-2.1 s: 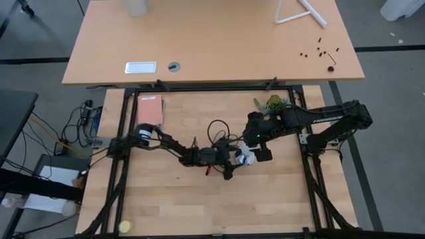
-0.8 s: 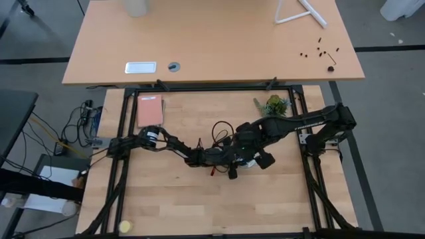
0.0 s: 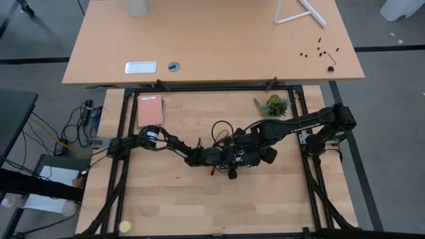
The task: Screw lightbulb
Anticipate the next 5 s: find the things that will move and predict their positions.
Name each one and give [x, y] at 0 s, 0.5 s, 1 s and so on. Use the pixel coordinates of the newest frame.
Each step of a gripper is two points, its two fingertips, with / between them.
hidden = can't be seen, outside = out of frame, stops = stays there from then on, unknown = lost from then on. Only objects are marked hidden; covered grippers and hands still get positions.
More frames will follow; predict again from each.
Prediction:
robot's right gripper: [256, 155]/[241, 146] [257, 162]/[241, 155] [257, 163]/[241, 157] [254, 162]/[242, 157] [253, 163]/[242, 157] [252, 164]/[243, 155] [250, 164]/[245, 152] [247, 162]/[246, 149] [244, 161]/[249, 150] [242, 157]/[252, 152] [241, 158]/[251, 150]

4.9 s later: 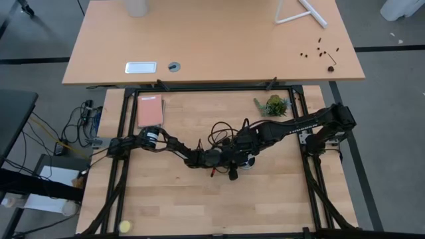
robot's right gripper: [241, 157]/[252, 151] [243, 160]/[253, 148] [250, 162]/[247, 145] [252, 161]/[241, 147] [256, 159]/[241, 151] [255, 156]/[239, 153] [254, 154]/[238, 153] [254, 156]/[239, 155] [253, 157]/[241, 155] [252, 162]/[241, 155] [249, 163]/[244, 151]

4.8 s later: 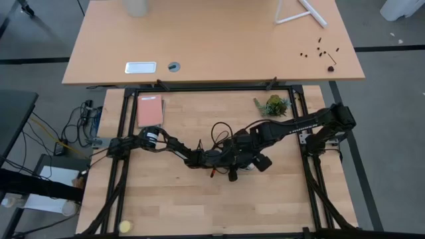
robot's right gripper: [251, 163]/[243, 153] [246, 162]/[245, 150] [244, 159]/[249, 149] [242, 157]/[251, 149] [243, 159]/[253, 149] [245, 159]/[253, 145] [246, 168]/[250, 152] [252, 179]/[255, 163] [261, 168]/[261, 151] [256, 165]/[258, 150] [245, 161]/[248, 146]

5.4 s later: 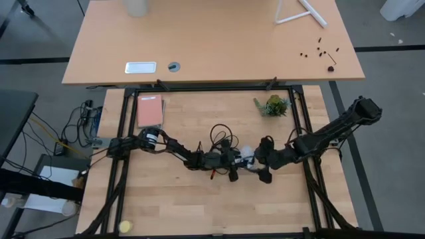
robot's left gripper: [246, 152]/[248, 159] [245, 151]/[248, 158] [246, 151]/[248, 158] [247, 156]/[249, 163] [248, 160]/[249, 168] stops
robot's right gripper: [249, 171]/[250, 156] [247, 162]/[250, 147] [253, 174]/[254, 158] [257, 164]/[256, 147] [254, 169]/[246, 153] [256, 170]/[242, 160] [256, 172]/[240, 167] [255, 172]/[243, 168] [252, 174]/[242, 165] [250, 175]/[246, 164] [245, 174]/[249, 163]

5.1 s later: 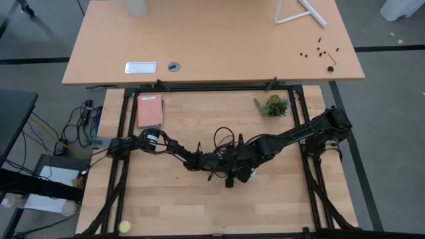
robot's right gripper: [243, 172]/[250, 163] [243, 171]/[251, 163] [241, 172]/[251, 159] [246, 173]/[246, 155] [254, 172]/[240, 160] [255, 168]/[239, 163] [254, 166]/[241, 164] [252, 170]/[243, 161] [246, 172]/[248, 160] [243, 169]/[250, 160] [244, 170]/[250, 154]

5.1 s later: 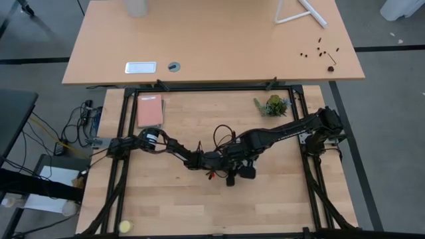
robot's right gripper: [246, 170]/[248, 152] [253, 170]/[240, 160] [252, 170]/[243, 163] [242, 170]/[245, 159] [240, 169]/[245, 157] [246, 173]/[239, 157] [254, 168]/[238, 161] [252, 166]/[241, 163] [250, 169]/[241, 160] [245, 171]/[245, 159] [242, 169]/[248, 158]

